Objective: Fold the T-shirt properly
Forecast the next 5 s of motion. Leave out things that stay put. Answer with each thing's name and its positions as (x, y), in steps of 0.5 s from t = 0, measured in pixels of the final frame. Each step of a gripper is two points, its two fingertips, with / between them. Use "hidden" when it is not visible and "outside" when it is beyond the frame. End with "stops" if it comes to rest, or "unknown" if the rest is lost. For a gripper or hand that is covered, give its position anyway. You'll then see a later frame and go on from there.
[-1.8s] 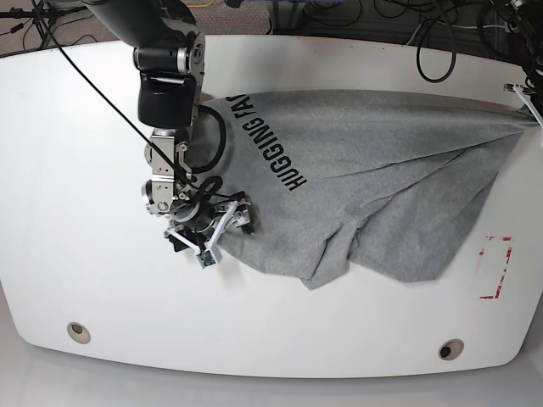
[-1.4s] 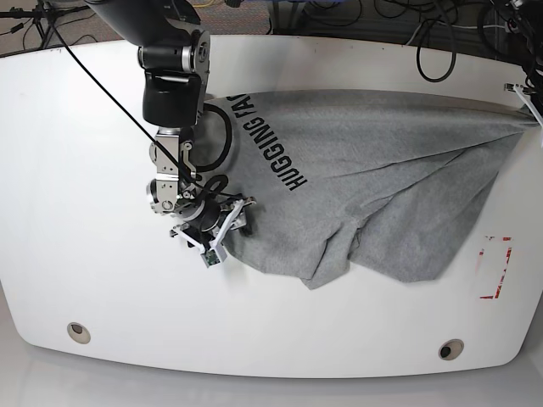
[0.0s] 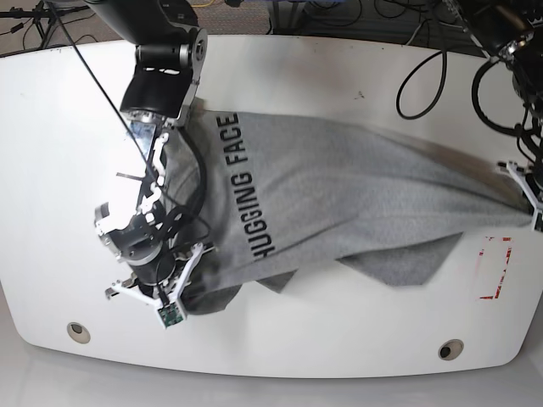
gray T-shirt: (327, 201) (314, 284) (335, 356) (318, 369) (310, 293) (313, 229) (315, 206) (315, 201) (313, 199) stops
robot's left gripper: (536, 222)/(535, 222) outside outside outside (536, 298)/(535, 298) (525, 182)/(524, 181) (517, 147)/(516, 146) (509, 161)/(508, 160) (504, 161)/(503, 160) (520, 186)/(490, 171) outside/(513, 209)
robot's right gripper: (184, 299)/(182, 299) (136, 380)/(134, 380) outside outside (104, 318)/(102, 318) (132, 206)/(130, 207) (146, 156)/(144, 157) (150, 135)/(148, 136) (150, 130)/(148, 131) stops

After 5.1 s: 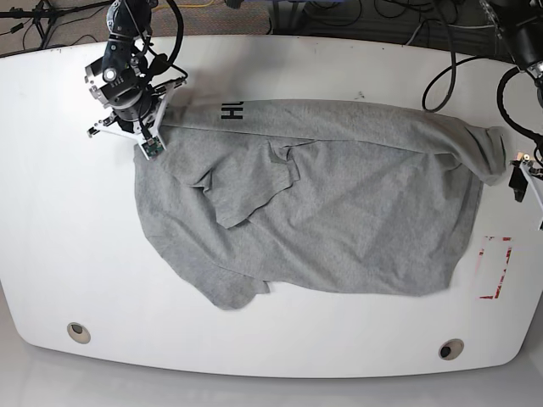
gray T-shirt: (313, 197) (313, 197) (313, 197) (315, 194) (319, 188) stops
robot's left gripper: outside/(519, 207) (541, 176)/(504, 164) (524, 157)/(487, 147) (510, 155)/(490, 150) (524, 140)/(506, 134) (533, 145)/(509, 135) (541, 152)/(516, 141) (532, 174)/(506, 162) (515, 148)/(490, 139) stops
robot's right gripper: (151, 131)/(149, 132) (150, 133)/(149, 134) (150, 133)/(148, 133) (148, 127)/(146, 128) (146, 117)/(130, 126) (143, 114)/(122, 126) (152, 108)/(123, 123) (159, 125)/(129, 134) (150, 103)/(119, 109) (162, 83)/(132, 87) (176, 85)/(147, 88)

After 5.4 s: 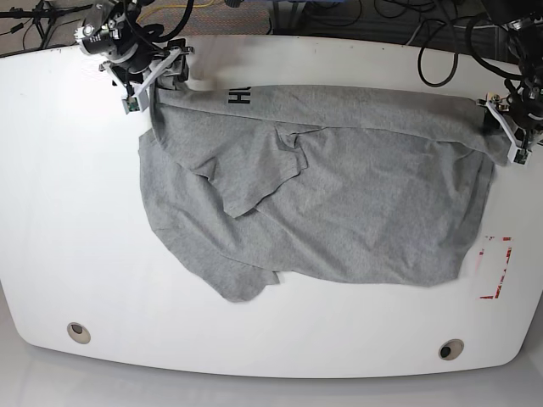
gray T-shirt: (318, 184) (311, 180) (304, 176) (302, 174) (302, 175) (302, 175) (302, 175) (302, 175) (302, 175) (302, 175) (307, 170)
robot's left gripper: (513, 148)/(489, 140) (514, 149)/(489, 141) (517, 149)/(492, 141) (518, 145)/(494, 138) (518, 145)/(494, 137) (518, 145)/(494, 137) (515, 148)/(491, 140) (515, 148)/(491, 140) (516, 147)/(492, 139) (515, 143)/(491, 135) (525, 122)/(502, 115)
robot's right gripper: (181, 81)/(153, 83) (176, 84)/(160, 85) (150, 78)/(144, 79) (131, 86)/(125, 89) (134, 87)/(129, 91) (106, 100)/(86, 117) (103, 112)/(73, 142) (127, 127)/(102, 135) (141, 104)/(136, 105) (130, 106)/(124, 106) (117, 104)/(111, 105)

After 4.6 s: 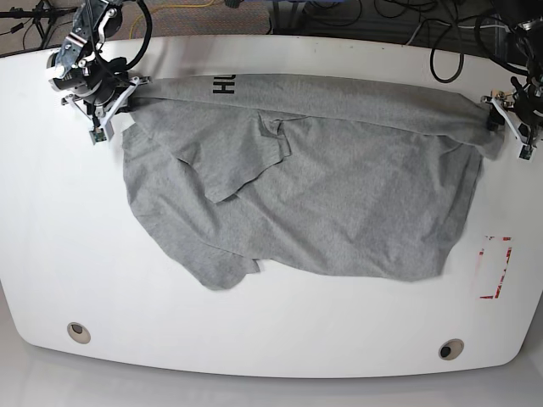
gray T-shirt: (302, 175) (309, 167) (321, 154) (330, 147) stops
robot's left gripper: (516, 141)/(492, 133) (525, 119)/(501, 113) (536, 103)/(512, 96) (541, 103)/(518, 96) outside/(520, 140) (537, 203)/(501, 194) (535, 208)/(499, 198) outside/(508, 187) (541, 205)/(507, 197) (524, 218)/(492, 216) (503, 222)/(473, 225)
robot's right gripper: (127, 107)/(121, 108) (115, 102)/(109, 103) (107, 90)/(101, 91) (104, 99)/(98, 100) (103, 128)/(84, 132) (130, 197)/(94, 202) (180, 231)/(150, 232) (213, 230)/(185, 233) (231, 223)/(213, 227) (211, 222)/(209, 222) (210, 221)/(208, 222)

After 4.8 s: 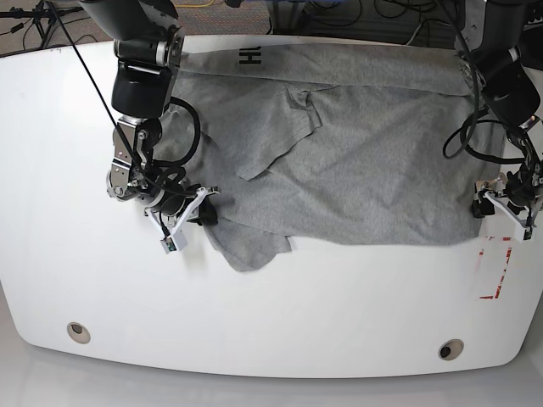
gray T-shirt: (327, 147) (327, 147) (327, 148) (327, 148) (330, 148) (329, 146) (327, 136) (326, 122) (323, 111) (320, 103) (318, 97)
robot's left gripper: (509, 220)/(479, 222) (489, 224)/(460, 228) (475, 229)/(455, 232) (469, 228)/(468, 228) (490, 232)/(490, 232) (495, 232)/(494, 232) (503, 216)/(502, 216) (506, 192)/(505, 192) (508, 153)/(507, 153) (504, 131)/(503, 131) (515, 130)/(490, 122)
robot's right gripper: (210, 221)/(208, 222) (210, 221)/(208, 222) (212, 218)/(210, 218) (213, 214)/(211, 215) (208, 212)/(206, 213) (195, 226)/(193, 227) (182, 212)/(180, 213) (180, 179)/(178, 180) (179, 144)/(177, 145) (182, 114)/(180, 115) (187, 107)/(160, 121)

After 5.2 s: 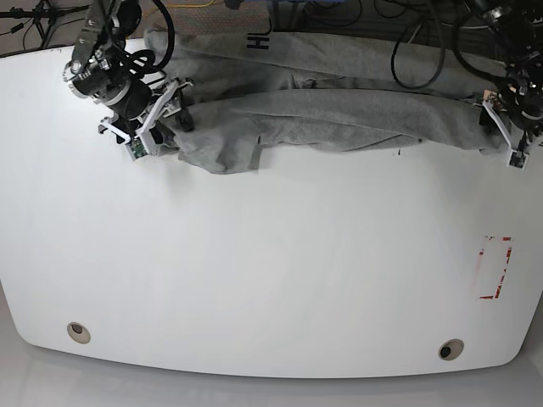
gray T-shirt: (318, 97) (318, 97) (318, 94) (313, 116) (300, 141) (296, 142) (300, 138) stops
robot's left gripper: (522, 148)/(492, 139) (516, 149)/(485, 140) (502, 114)/(484, 109) (483, 135)/(465, 128) (475, 164)/(447, 155) (480, 167)/(452, 158) (499, 198)/(468, 190) (508, 196)/(477, 187) (505, 182)/(474, 173) stops
robot's right gripper: (188, 127)/(162, 139) (199, 133)/(193, 136) (184, 106)/(180, 107) (173, 136)/(169, 138) (140, 160)/(137, 161) (124, 159)/(121, 160) (123, 174)/(119, 175) (172, 197)/(127, 213) (196, 204)/(160, 215) (207, 205)/(174, 214) (197, 208)/(196, 209)

